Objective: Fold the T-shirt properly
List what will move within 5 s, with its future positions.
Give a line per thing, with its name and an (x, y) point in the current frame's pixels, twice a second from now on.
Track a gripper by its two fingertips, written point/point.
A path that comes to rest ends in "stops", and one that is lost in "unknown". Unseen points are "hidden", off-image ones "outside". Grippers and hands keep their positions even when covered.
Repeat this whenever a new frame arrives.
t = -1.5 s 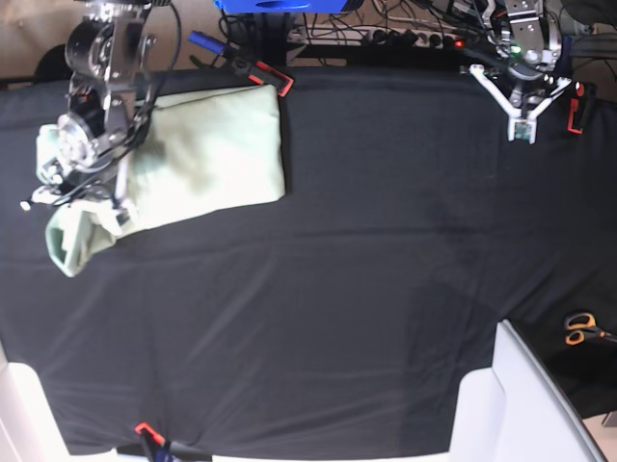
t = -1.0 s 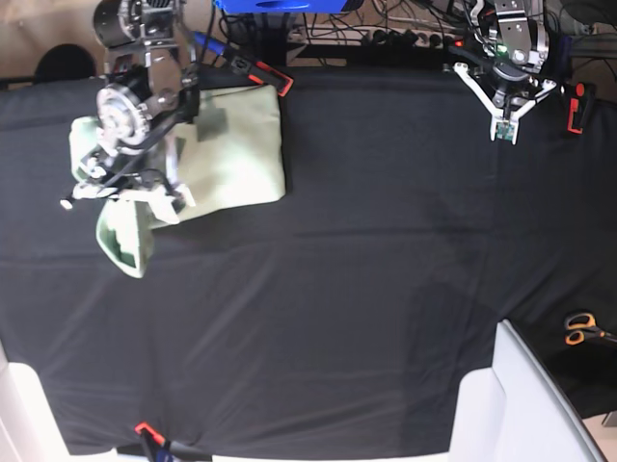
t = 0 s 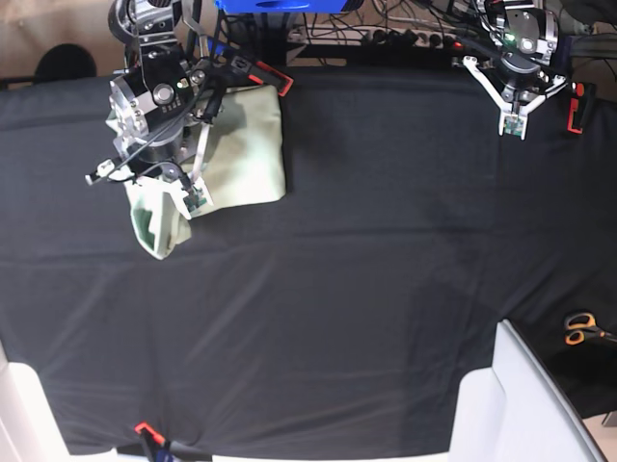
pale green T-shirt: (202, 160) (205, 159) (209, 158) (213, 158) stops
robot's left gripper: (508, 96)/(507, 96) (504, 85)/(503, 85) (503, 85)/(503, 85) (504, 85)/(504, 85) (504, 85)/(504, 85) (477, 89)/(477, 89) (392, 128)/(358, 117) (297, 126)/(259, 103) (297, 136)/(263, 121) (274, 145)/(242, 130) (272, 151)/(246, 141)
robot's right gripper: (164, 164)/(157, 168) (182, 153)/(175, 157) (215, 140)/(208, 144) (215, 145)/(206, 149) (276, 131)/(228, 152) (175, 166)/(171, 166) (140, 155)/(139, 155) (144, 152)/(143, 152) (144, 137)/(144, 137) stops

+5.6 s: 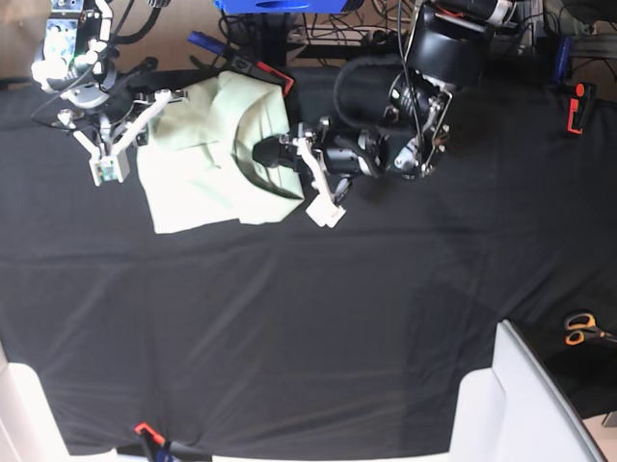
pale green T-shirt: (218, 156) (234, 167) (262, 175) (284, 189) (282, 201) (274, 214) (268, 222) (265, 224) (262, 230) stops
robot's left gripper: (263, 151)/(259, 149) (283, 172)/(278, 170) (319, 192)/(314, 188) (334, 226)/(330, 220) (305, 253)/(302, 246) (298, 271)/(296, 264) (276, 273)/(275, 266) (270, 271)/(269, 263) (265, 321)/(260, 275) (276, 366)/(259, 319) (294, 220)/(294, 220)

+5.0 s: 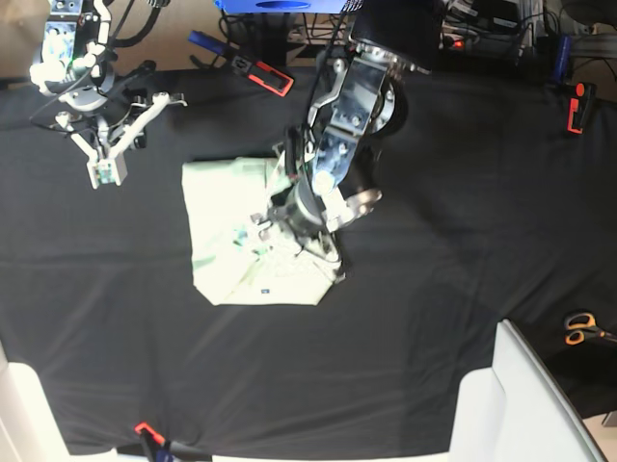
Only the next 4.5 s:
robot's left gripper: (294, 220)/(294, 220) (328, 160)/(328, 160) (311, 190)/(311, 190) (337, 163)/(337, 162) (471, 159)/(471, 159) (467, 104)/(467, 104) (453, 81)/(453, 81) outside outside (378, 13)/(378, 13)
robot's right gripper: (143, 139)/(142, 140) (142, 140)/(142, 140) (144, 144)/(143, 144) (143, 146)/(142, 146) (152, 182)/(151, 183) (212, 172)/(212, 173) (216, 136)/(215, 137) (136, 27)/(136, 27) outside outside

